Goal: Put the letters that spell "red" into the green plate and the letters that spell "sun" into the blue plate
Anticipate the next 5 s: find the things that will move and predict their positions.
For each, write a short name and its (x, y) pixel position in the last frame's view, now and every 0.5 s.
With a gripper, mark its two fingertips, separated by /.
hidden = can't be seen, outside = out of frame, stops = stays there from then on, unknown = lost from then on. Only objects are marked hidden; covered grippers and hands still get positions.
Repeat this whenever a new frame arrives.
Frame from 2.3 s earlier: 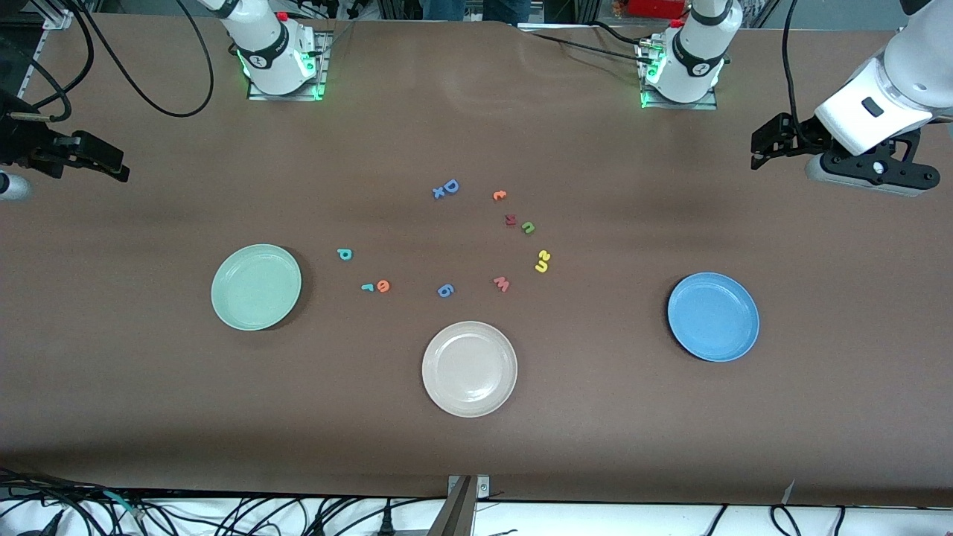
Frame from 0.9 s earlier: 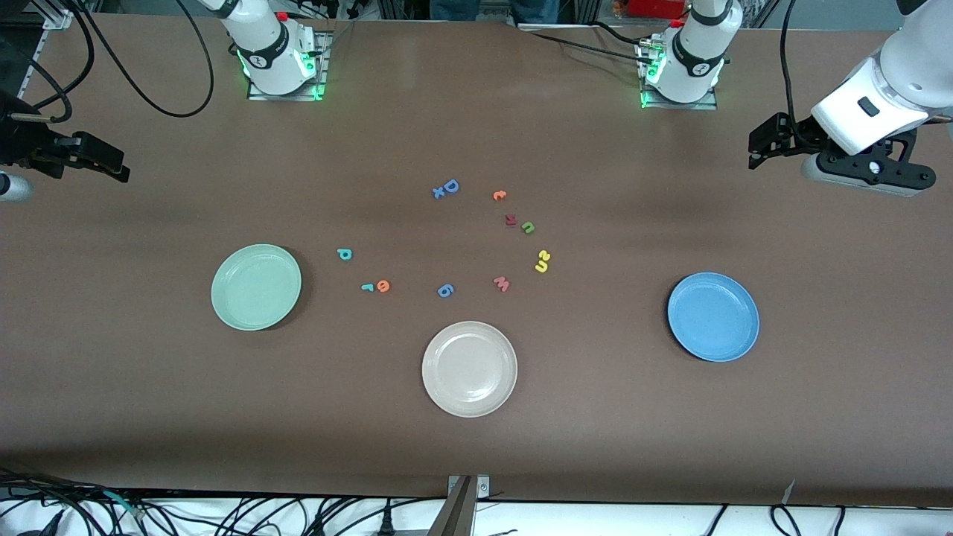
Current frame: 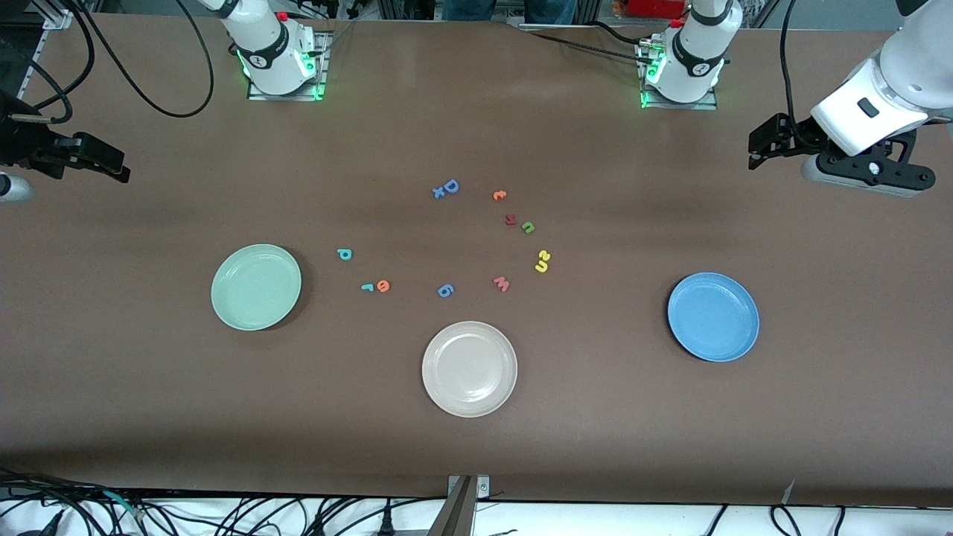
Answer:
robot's left gripper: (753, 163)/(812, 174) (752, 164)/(812, 175) (750, 166)/(809, 177) (740, 172)/(798, 183) (740, 172)/(797, 183) (739, 172)/(796, 183) (739, 171)/(796, 183) (739, 171)/(796, 183) (738, 171)/(795, 183) (737, 171)/(794, 183) (702, 190)/(757, 205)

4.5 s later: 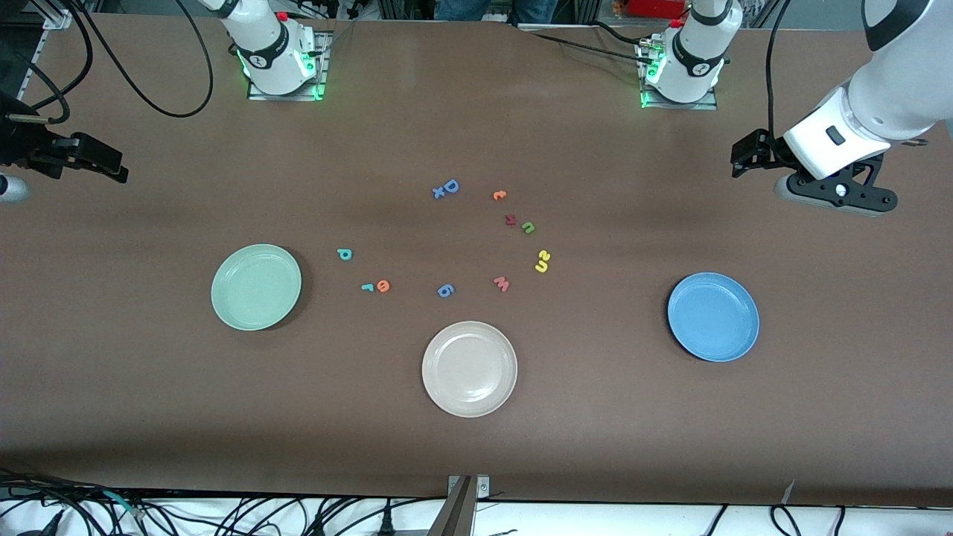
robot's left gripper: (736, 171)/(793, 183) (696, 195)/(750, 211) (613, 242)/(658, 261) (561, 265)/(598, 285) (524, 263)/(557, 285) (527, 259)/(559, 279) (529, 255)/(555, 272) (533, 260)/(543, 266) (550, 268)/(561, 274) (646, 307)/(658, 315) (714, 315)/(725, 323)
robot's right gripper: (65, 174)/(124, 178) (63, 174)/(123, 178) (85, 192)/(142, 196) (99, 207)/(154, 210) (135, 221)/(184, 226) (210, 247)/(256, 257) (266, 259)/(309, 272) (304, 263)/(340, 277) (324, 262)/(357, 275) (325, 256)/(357, 269) (331, 252)/(361, 265)

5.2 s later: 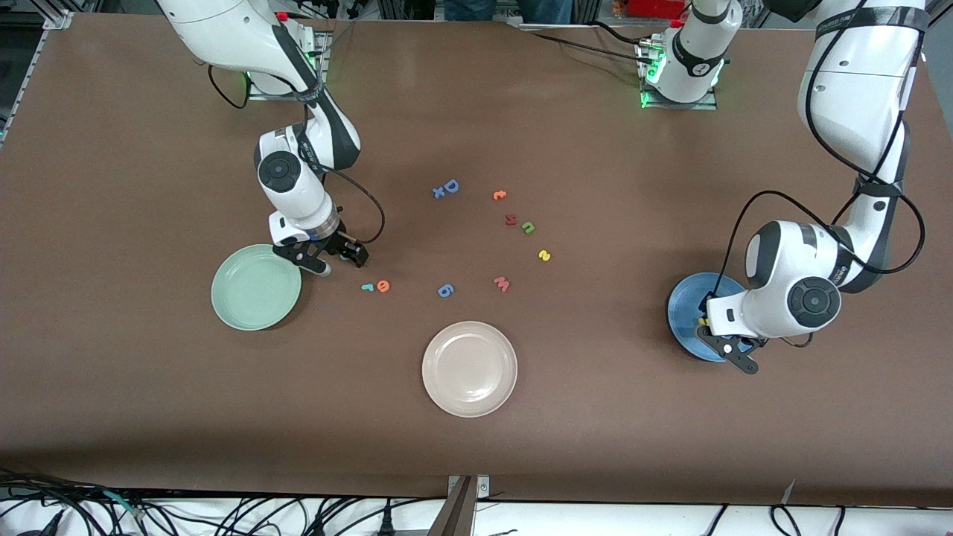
robot's left gripper: (708, 315)/(727, 330) (679, 305)/(711, 334) (595, 280)/(632, 299) (555, 264)/(594, 274) (528, 255)/(567, 254) (520, 254)/(557, 250) (531, 254)/(546, 251) (535, 255)/(546, 253) (559, 260)/(571, 259) (651, 296)/(664, 298) (691, 299)/(703, 303)
robot's right gripper: (333, 253)/(360, 265) (336, 253)/(355, 262) (337, 253)/(354, 261) (339, 252)/(352, 258) (339, 250)/(352, 257) (312, 257)/(326, 264) (248, 266)/(264, 271) (232, 266)/(251, 272) (221, 266)/(259, 279) (258, 269)/(292, 288) (302, 277)/(330, 302)

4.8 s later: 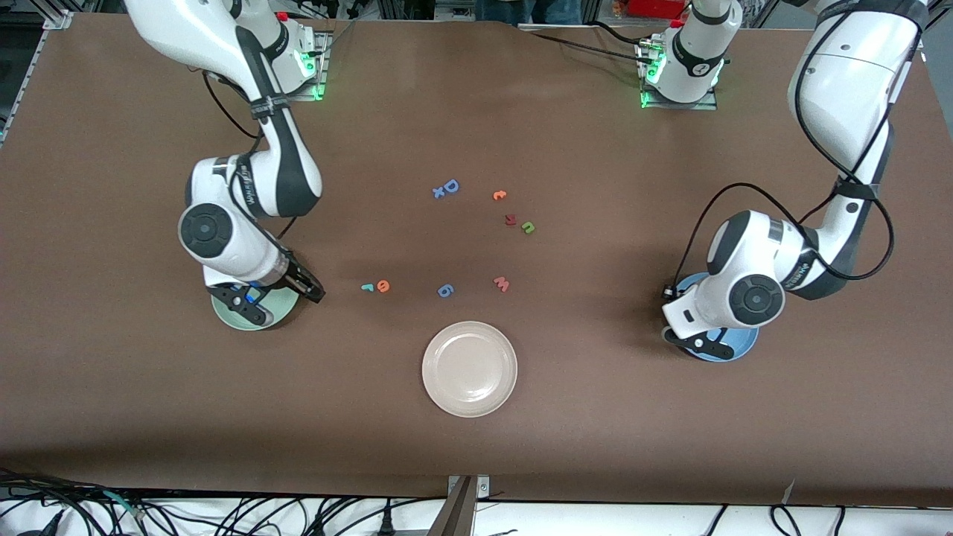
robot's left gripper: (680, 298)/(692, 302) (687, 296)/(706, 303) (643, 285)/(681, 303) (557, 254)/(593, 272) (524, 231)/(555, 253) (518, 212)/(544, 239) (523, 212)/(544, 235) (527, 216)/(540, 231) (527, 221)/(540, 234) (528, 224)/(537, 233) (541, 235)/(549, 242)
robot's right gripper: (285, 272)/(316, 294) (325, 284)/(349, 312) (353, 291)/(372, 321) (360, 290)/(376, 320) (362, 284)/(376, 314) (360, 274)/(374, 303) (359, 268)/(373, 296) stops

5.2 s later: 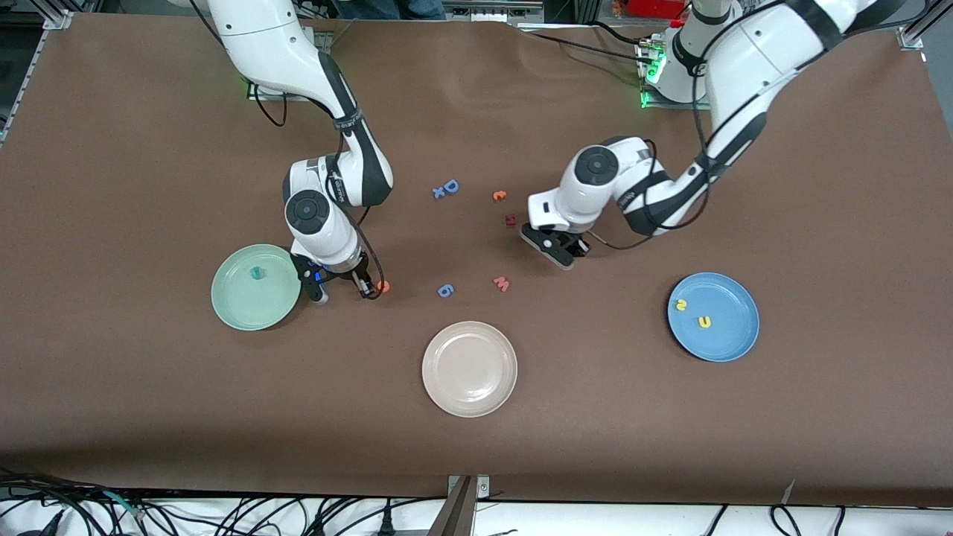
robot's left gripper: (551, 245)/(560, 251) (587, 270)/(598, 275) (672, 302)/(683, 308) (731, 304)/(741, 310) (717, 297)/(746, 316) (714, 277)/(755, 299) (703, 253)/(751, 278) (732, 237)/(789, 255) (753, 219)/(814, 231) (763, 196)/(824, 207) (761, 196)/(821, 207)
robot's right gripper: (362, 274)/(371, 291) (363, 278)/(369, 290) (364, 281)/(368, 288) (365, 281)/(368, 287) (351, 283)/(356, 289) (285, 282)/(291, 287) (242, 275)/(250, 281) (244, 270)/(270, 289) (293, 275)/(321, 300) (341, 284)/(365, 311) (361, 284)/(383, 310)

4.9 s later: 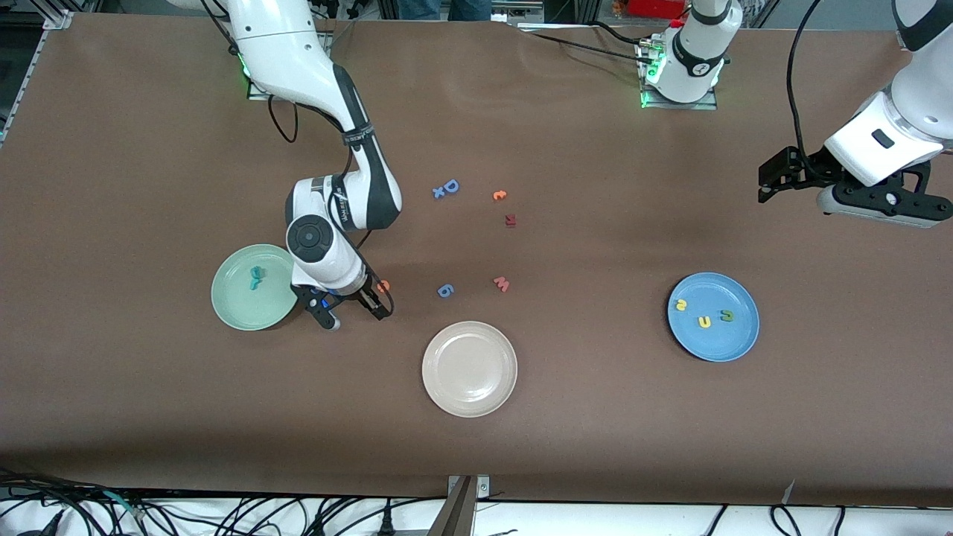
orange letter e: (383, 286) hidden hidden hidden hidden hidden hidden hidden (267, 281) hidden hidden
robot's right gripper: (356, 285)/(379, 311) (368, 282)/(390, 308) (371, 281)/(391, 304) (377, 280)/(394, 300) (381, 284)/(391, 297) (381, 286)/(388, 294) (333, 288)/(342, 296) (275, 279)/(285, 285) (243, 272)/(255, 280) (237, 271)/(272, 290) (248, 267)/(286, 285)

